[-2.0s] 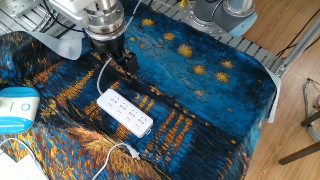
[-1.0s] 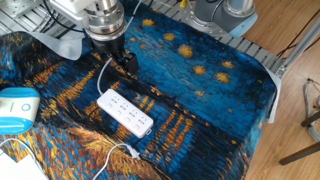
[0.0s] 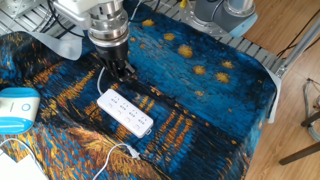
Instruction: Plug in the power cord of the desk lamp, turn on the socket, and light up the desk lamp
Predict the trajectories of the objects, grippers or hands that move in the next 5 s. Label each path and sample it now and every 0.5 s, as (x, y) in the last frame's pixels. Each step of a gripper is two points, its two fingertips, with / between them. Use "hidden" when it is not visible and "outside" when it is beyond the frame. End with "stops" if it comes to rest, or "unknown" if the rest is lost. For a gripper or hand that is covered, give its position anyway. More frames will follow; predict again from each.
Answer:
gripper: (121, 82)/(121, 82) (121, 86)/(121, 86) (127, 91)/(127, 90) (127, 87)/(126, 86) (126, 84)/(125, 84) (133, 84)/(133, 84) (122, 104)/(121, 103) (117, 121)/(117, 121) (126, 115)/(123, 116) (130, 123)/(122, 126) (131, 138)/(122, 142)

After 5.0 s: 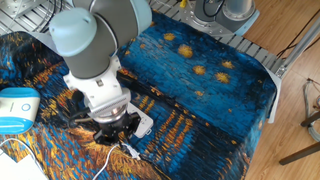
gripper: (131, 140)/(122, 144) (130, 148)/(122, 152) (138, 144)/(131, 150) (134, 148)/(127, 154) (133, 147)/(127, 153) (135, 149)/(129, 156) (138, 148)/(132, 155) stops

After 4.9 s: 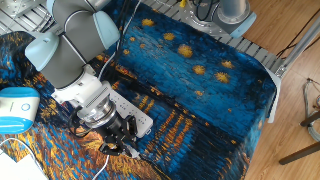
white power plug with cord: (134, 152) (134, 152) (134, 152) (135, 152) (135, 152) (133, 147) (127, 127) (119, 110) (117, 105) (117, 103) (118, 103)
gripper: (137, 146)/(130, 155) (137, 145)/(130, 154) (138, 146)/(131, 154) (137, 147)/(132, 154) (135, 151)/(135, 151) (135, 148)/(135, 148) (131, 131)/(130, 131) (122, 112)/(122, 112) (119, 103)/(118, 104) (117, 101)/(117, 101) (118, 99)/(118, 99)

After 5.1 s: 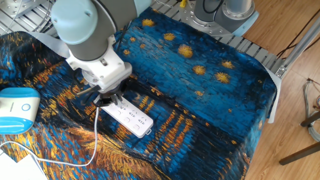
white power plug with cord: (118, 102) (119, 102) (121, 102) (119, 101) (117, 99) (115, 98) (112, 96) stops
gripper: (119, 101)/(119, 101) (117, 100)/(116, 100) (120, 100)/(120, 101) (119, 99)/(119, 99) (117, 96)/(117, 96) (115, 94)/(115, 94) (110, 93)/(110, 93) stops

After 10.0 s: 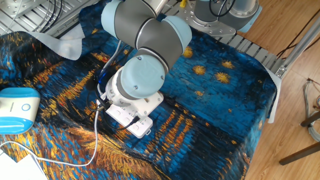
gripper: (114, 97)/(114, 97) (115, 98)/(114, 98) (116, 98)/(114, 100) (121, 96)/(112, 104) (123, 95)/(114, 103) (127, 95)/(120, 101) (132, 99)/(121, 107) (127, 100)/(116, 110) (123, 100)/(112, 111) (131, 99)/(118, 109) (129, 97)/(117, 107)

